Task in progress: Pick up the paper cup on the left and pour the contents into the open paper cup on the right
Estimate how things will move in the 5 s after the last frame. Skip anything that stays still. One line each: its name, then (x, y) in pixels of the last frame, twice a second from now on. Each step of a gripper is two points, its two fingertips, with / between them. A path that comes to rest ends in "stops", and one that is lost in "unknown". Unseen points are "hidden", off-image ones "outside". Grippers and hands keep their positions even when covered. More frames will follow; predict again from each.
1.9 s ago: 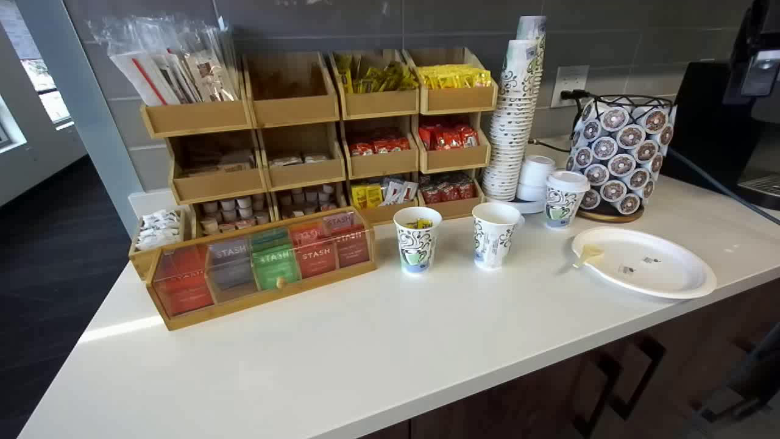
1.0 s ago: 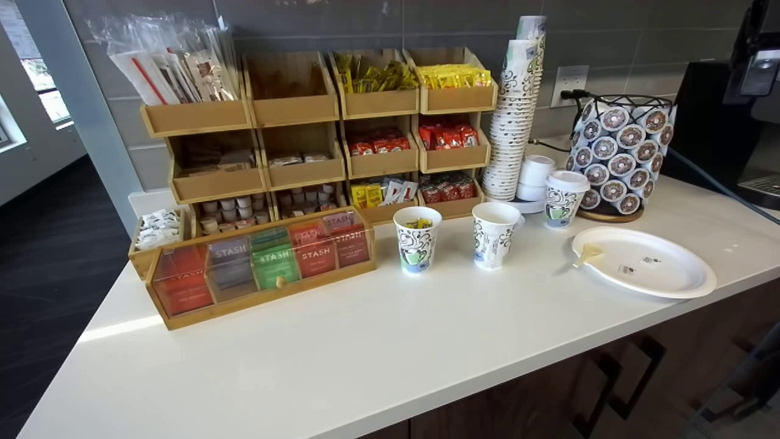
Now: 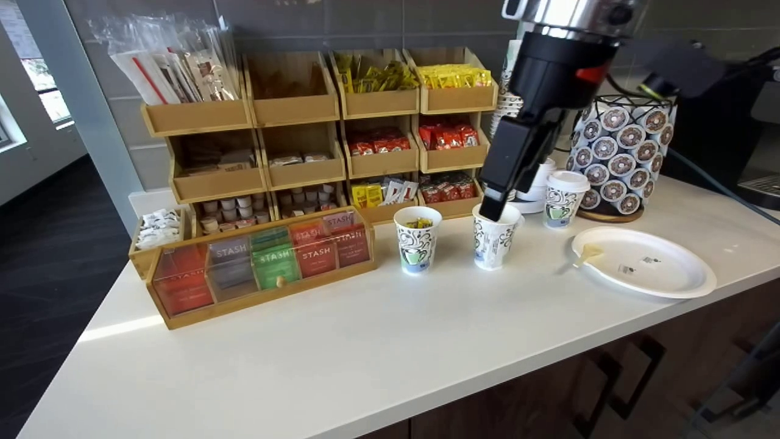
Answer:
patterned paper cup: (417, 239) (417, 239) (417, 239) (417, 239) (417, 239) (417, 239) (417, 240) (416, 241) (421, 227) (431, 204) (438, 199)
gripper: (518, 189)/(491, 215) (460, 173)/(431, 198) (445, 195)/(418, 221) (441, 194)/(414, 220) (422, 211)/(397, 237) (405, 222)/(392, 235) (403, 223)/(395, 231) (401, 227)/(400, 228) (403, 208)/(401, 209) (425, 176)/(423, 176) (443, 175)/(441, 175)

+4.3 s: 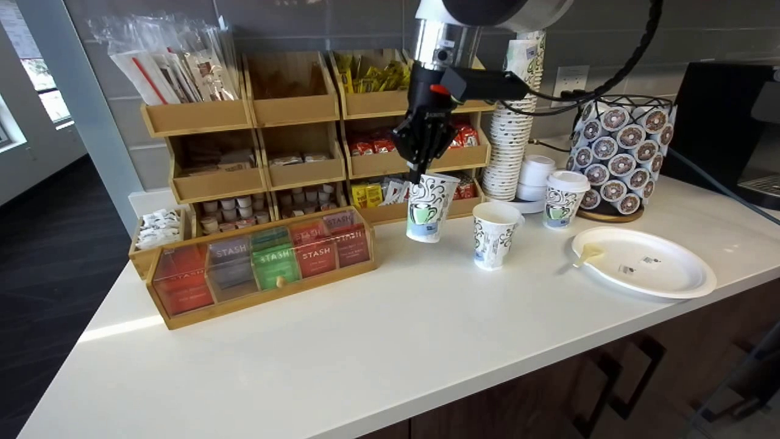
patterned paper cup: (429, 206) (436, 201) (443, 195) (450, 190) (454, 188) (454, 187) (458, 180) (466, 171) stops
gripper: (417, 180)/(415, 181) (437, 179)/(435, 178) (449, 163)/(448, 162) (456, 162)/(455, 160) (461, 160)/(460, 158) (461, 160)/(460, 158) (465, 151)/(465, 150) (478, 148)/(477, 147) (482, 153)/(481, 151) stops

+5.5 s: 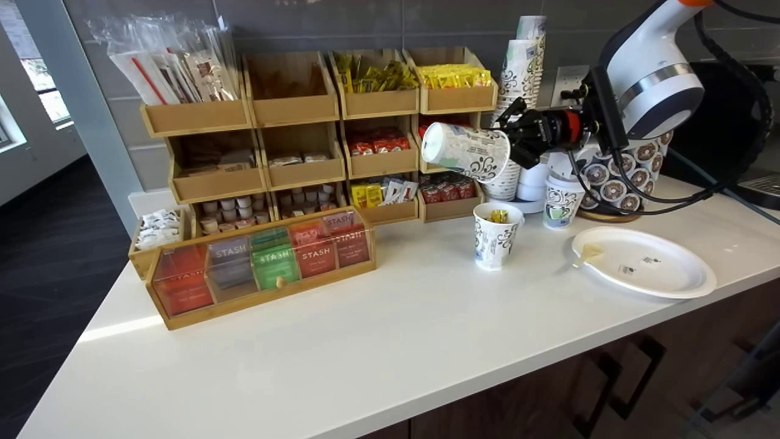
patterned paper cup: (467, 150) (475, 134) (481, 140) (487, 147) (486, 174) (487, 220) (482, 240) (470, 237) (449, 235) (425, 231) (413, 235)
gripper: (480, 140)/(479, 138) (486, 129)/(485, 127) (487, 128)/(487, 127) (495, 121)/(494, 119) (489, 147)/(488, 145) (479, 180)/(478, 179) (477, 203)/(475, 202) (470, 201)/(468, 201) (435, 212)/(434, 212) (415, 216)/(414, 217) (412, 227)/(412, 229)

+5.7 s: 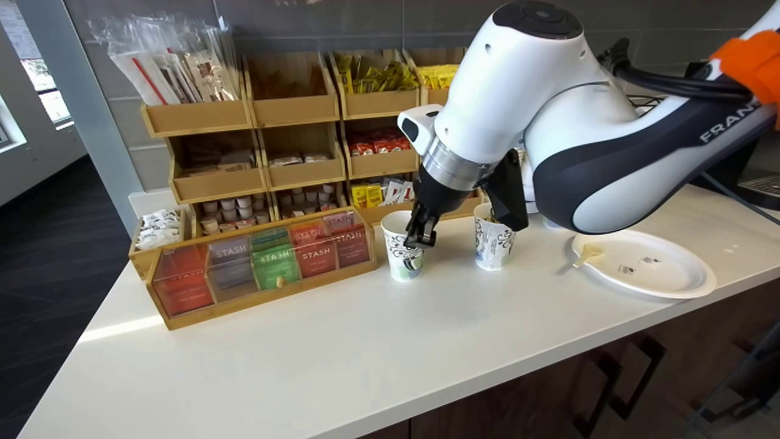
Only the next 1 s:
gripper: (409, 229)/(408, 242) (448, 185)/(436, 215) (533, 118)/(510, 127)

